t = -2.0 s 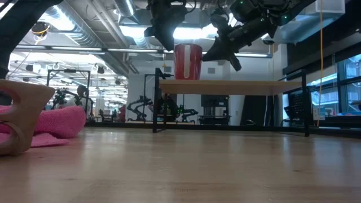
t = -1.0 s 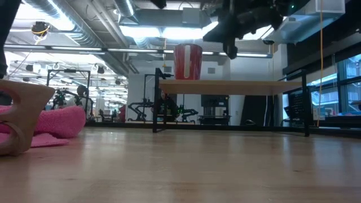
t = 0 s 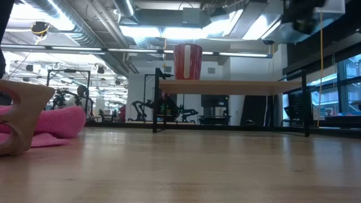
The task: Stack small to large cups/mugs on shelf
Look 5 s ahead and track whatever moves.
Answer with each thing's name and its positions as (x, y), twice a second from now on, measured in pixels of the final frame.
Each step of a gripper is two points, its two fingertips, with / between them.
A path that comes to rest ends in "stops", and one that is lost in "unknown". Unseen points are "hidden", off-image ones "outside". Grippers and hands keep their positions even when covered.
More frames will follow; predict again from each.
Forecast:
robot's left gripper: outside outside outside (107, 7)/(106, 2) (105, 7)/(105, 2) (108, 10)/(108, 5) (111, 5)/(111, 0) stops
robot's right gripper: (281, 21)/(281, 23) (344, 40)/(344, 42) outside (360, 45)/outside (313, 44)/(313, 45) (264, 16)/(265, 18) (257, 4)/(257, 6) (320, 33)/(320, 35) outside outside outside

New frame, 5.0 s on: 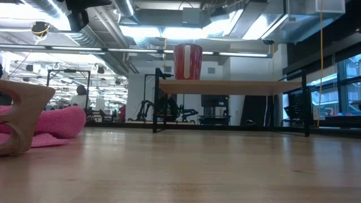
robot's right gripper: outside outside outside outside outside outside outside outside outside (360, 68)/(360, 68) (269, 35)/(269, 35)

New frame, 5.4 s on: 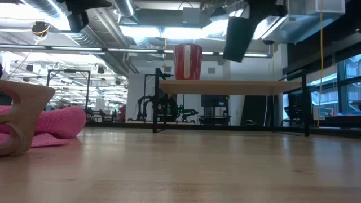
dark green cup: (237, 39) (226, 53) (224, 61) (224, 62) (225, 63) stops
robot's left gripper: (112, 5)/(111, 1) (112, 6)/(112, 2) (112, 10)/(112, 6) (112, 11)/(112, 7) (112, 11)/(112, 7) (112, 11)/(112, 7) (113, 11)/(113, 7) (113, 9)/(113, 4) (108, 13)/(108, 8) (40, 20)/(38, 13) outside
robot's right gripper: (247, 31)/(248, 32) (234, 52)/(234, 52) (230, 57)/(231, 57) (231, 57)/(232, 57) (227, 56)/(230, 58) (229, 56)/(232, 58) (236, 29)/(239, 31) outside/(238, 2) outside outside outside

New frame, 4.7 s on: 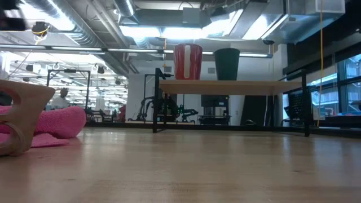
wooden mug with two-hole handle: (15, 116) (15, 116) (15, 116) (15, 116) (20, 105) (26, 92) (33, 79) (65, 76) (103, 75) (134, 79) (135, 97)
robot's left gripper: outside outside outside outside outside outside (7, 82)/(4, 81) (78, 73)/(76, 73) (135, 67)/(134, 67) (140, 84)/(139, 84) (136, 107)/(134, 107)
robot's right gripper: outside outside outside/(245, 0) outside/(245, 0) outside/(245, 2) outside/(245, 2) outside/(246, 2) outside outside outside outside

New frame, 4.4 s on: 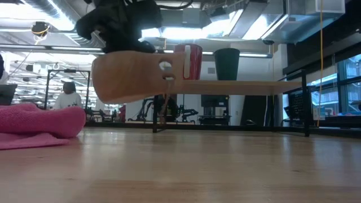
wooden mug with two-hole handle: (134, 75) (135, 93) (136, 112) (136, 119) stops
robot's left gripper: (141, 82)/(140, 82) (136, 102)/(134, 102) (141, 111)/(137, 110) (140, 82)/(136, 81) (91, 97)/(88, 95) (78, 94)/(76, 90) (72, 83)/(76, 76) (69, 84)/(75, 77) (68, 85)/(74, 78) (68, 89)/(75, 83) (68, 89)/(75, 82)
robot's right gripper: outside outside outside outside outside (190, 9)/(190, 9) (173, 52)/(173, 52) (168, 58)/(168, 58) (173, 91)/(173, 91) (168, 99)/(168, 99) (168, 107)/(168, 107)

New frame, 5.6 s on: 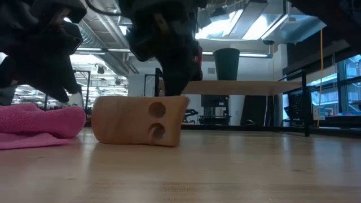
wooden mug with two-hole handle: (138, 120) (135, 120) (132, 121) (130, 121) (131, 121) (129, 121) (119, 120) (116, 120) (115, 120) (117, 120) (125, 120)
robot's left gripper: (68, 101)/(75, 94) (76, 103)/(83, 97) (84, 104)/(91, 98) (95, 105)/(101, 99) (86, 108)/(93, 102) (95, 106)/(102, 101) (97, 106)/(103, 101) (90, 107)/(96, 102) (60, 107)/(66, 100) (56, 120)/(65, 112) (84, 129)/(92, 122)
robot's right gripper: (170, 102)/(171, 102) (149, 94)/(149, 94) (139, 90)/(139, 90) (148, 86)/(149, 86) (167, 93)/(167, 93) (160, 102)/(160, 102) (138, 93)/(138, 93) (131, 92)/(131, 93) (135, 92)/(136, 92) (145, 96)/(145, 97) (157, 99)/(157, 100)

